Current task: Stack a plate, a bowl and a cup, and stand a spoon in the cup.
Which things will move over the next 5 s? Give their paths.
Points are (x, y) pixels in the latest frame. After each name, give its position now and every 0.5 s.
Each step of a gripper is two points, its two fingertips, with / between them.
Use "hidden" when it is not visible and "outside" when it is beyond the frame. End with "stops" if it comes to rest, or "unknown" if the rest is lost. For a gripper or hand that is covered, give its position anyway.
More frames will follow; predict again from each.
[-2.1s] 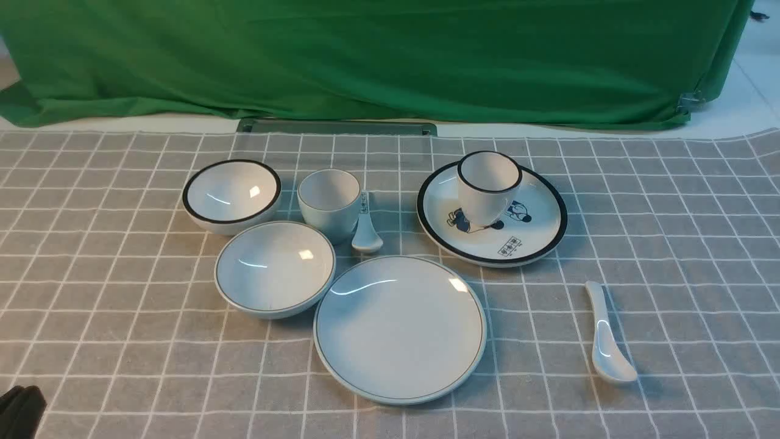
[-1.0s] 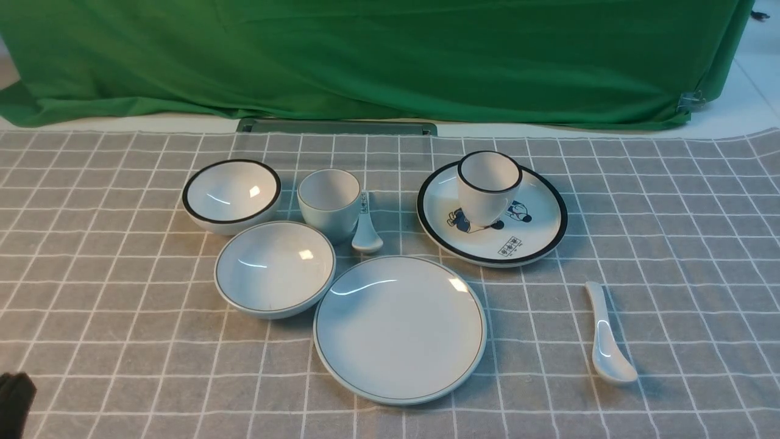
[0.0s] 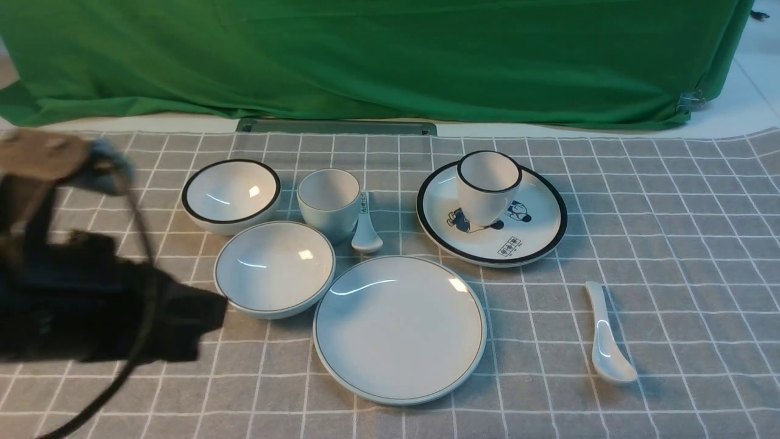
white bowl with thin rim line: (275, 270) (275, 270) (275, 270) (275, 270) (271, 271) (294, 286) (401, 313) (403, 319) stops
robot's left gripper: (214, 307)/(216, 308) (260, 291)/(261, 292) (278, 287)/(284, 295) (279, 286)/(288, 324) (287, 308)/(288, 315) (335, 318)/(337, 321) (416, 367)/(417, 371) (414, 360)/(417, 381) (391, 263)/(405, 300) (328, 191)/(337, 210) (335, 178)/(342, 208)

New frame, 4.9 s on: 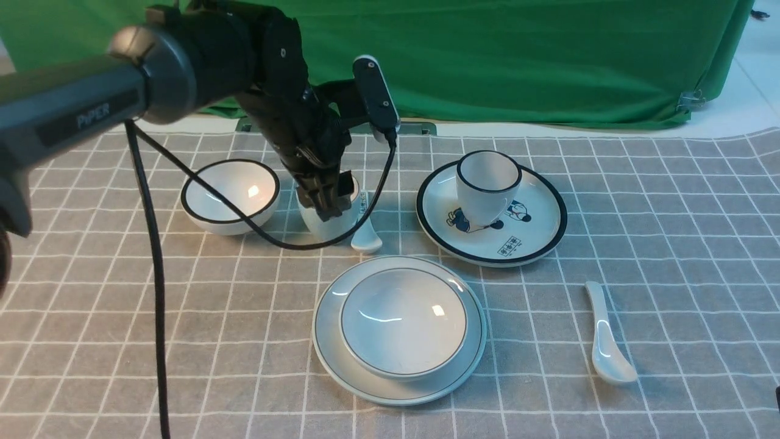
white cup with thin rim line: (329, 205) (329, 205) (317, 195) (347, 231) (378, 267) (408, 304) stops
plain white ceramic spoon: (608, 339) (608, 339) (608, 339) (608, 339) (608, 339) (608, 339) (608, 339) (608, 339) (608, 339) (611, 340) (623, 345)
robot's left gripper: (333, 172)/(342, 205) (332, 206)/(337, 232) (327, 217)/(327, 219) (416, 310)/(417, 313) (415, 318)/(416, 321) (416, 333)/(418, 340) (423, 285)/(440, 332) (355, 216)/(356, 218) (200, 312)/(200, 313) (191, 326)/(192, 328) (192, 345)/(193, 346)
robot's right gripper: outside outside outside outside outside outside (767, 358)/outside (639, 293)/(675, 283) (575, 277)/(606, 270) (563, 297)/(593, 293) (572, 296)/(586, 293)

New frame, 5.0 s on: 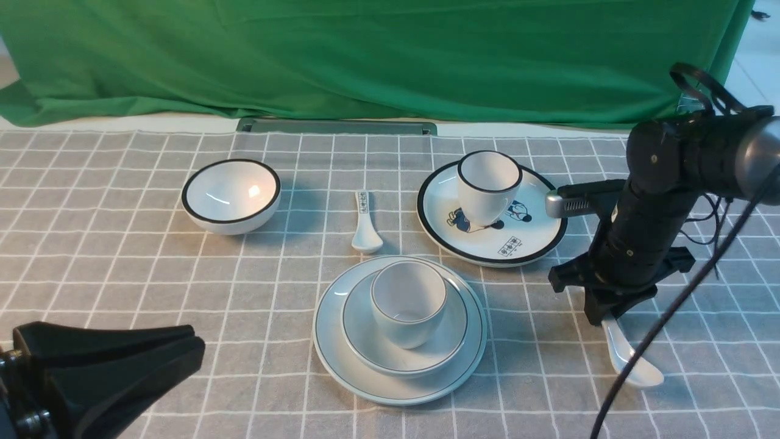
plain white ceramic spoon: (623, 345) (444, 226) (400, 248) (395, 274) stops
robot's left gripper: (192, 345)/(193, 346) (186, 341)/(187, 342) (185, 340)/(186, 342) (185, 341)/(186, 342) (101, 360)/(102, 361) (155, 416)/(156, 417) outside (173, 438)/outside outside outside (80, 371)/(83, 372)
robot's right gripper: (572, 296)/(586, 293) (420, 158)/(436, 150) (379, 191)/(394, 183) (372, 216)/(404, 196) (399, 267)/(409, 259) (480, 335)/(482, 332) (549, 276)/(550, 274) outside outside stops

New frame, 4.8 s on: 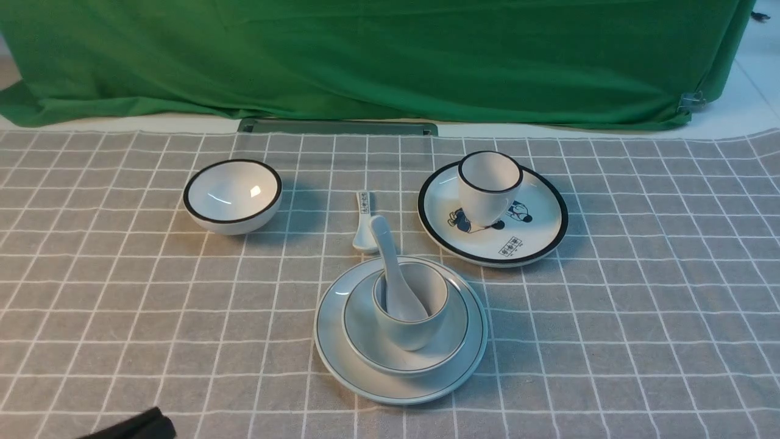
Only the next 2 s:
robot's left gripper: (163, 424)/(164, 426) (33, 404)/(36, 404) stops

